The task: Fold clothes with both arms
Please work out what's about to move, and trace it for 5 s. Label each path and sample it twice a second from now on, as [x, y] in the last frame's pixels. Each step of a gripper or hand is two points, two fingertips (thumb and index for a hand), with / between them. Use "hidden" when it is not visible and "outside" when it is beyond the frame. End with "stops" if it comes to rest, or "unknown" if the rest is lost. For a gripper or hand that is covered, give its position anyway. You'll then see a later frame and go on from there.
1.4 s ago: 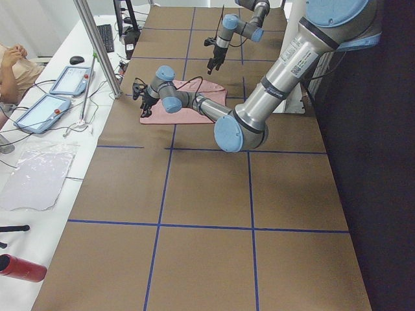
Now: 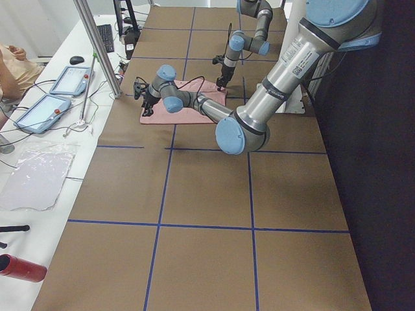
pink shirt: [184, 103] [184, 103] [184, 103] [185, 103] [187, 102] [188, 101] [188, 101] [188, 101] [188, 101] [191, 100] [196, 98]
human hand on the left: [13, 49]/[10, 46] [17, 58]/[16, 57] [21, 66]/[22, 69] [24, 72]/[27, 77] [24, 72]/[27, 77] [24, 72]/[27, 77] [24, 72]/[27, 77] [24, 72]/[27, 77] [13, 57]/[17, 59] [9, 49]/[14, 50] [12, 48]/[17, 48]
robot's left gripper: [144, 116]/[143, 108] [144, 117]/[143, 108] [146, 114]/[145, 106] [185, 105]/[182, 96] [213, 114]/[210, 105] [224, 119]/[219, 110] [230, 123]/[225, 116] [232, 123]/[228, 117] [231, 122]/[230, 120] [231, 121]/[230, 121] [233, 108]/[232, 108]
robot's right gripper: [219, 91]/[224, 88] [221, 91]/[222, 90] [221, 89]/[221, 89] [222, 86]/[222, 86] [225, 86]/[225, 85] [225, 86]/[225, 85] [225, 85]/[225, 85] [225, 85]/[225, 85] [225, 85]/[225, 85] [225, 85]/[225, 85] [227, 80]/[227, 80]

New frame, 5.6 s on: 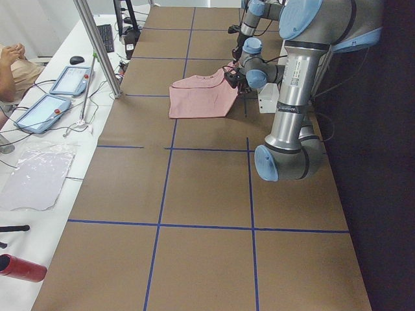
pink shirt: [202, 97] [198, 97] [194, 98] [191, 98] stops
human hand on the left: [16, 47]/[21, 45] [17, 51]/[23, 50] [19, 54]/[25, 55] [20, 55]/[26, 58] [19, 51]/[26, 53] [19, 48]/[25, 48] [18, 46]/[24, 46] [16, 47]/[22, 46] [15, 47]/[20, 47] stops
robot's left gripper: [236, 94]/[236, 93] [204, 95]/[204, 95] [186, 101]/[186, 101] [174, 108]/[174, 108] [159, 116]/[157, 105] [157, 126]/[157, 112] [149, 156]/[157, 141] [140, 195]/[153, 176] [147, 212]/[160, 190] [165, 214]/[174, 190] [179, 222]/[186, 197]
robot's right gripper: [229, 63]/[229, 63] [198, 65]/[198, 65] [183, 72]/[184, 72] [176, 77]/[176, 77] [160, 78]/[164, 76] [161, 59]/[167, 54] [166, 28]/[170, 24] [180, 6]/[181, 1] outside [201, 0]/outside [204, 1]/outside

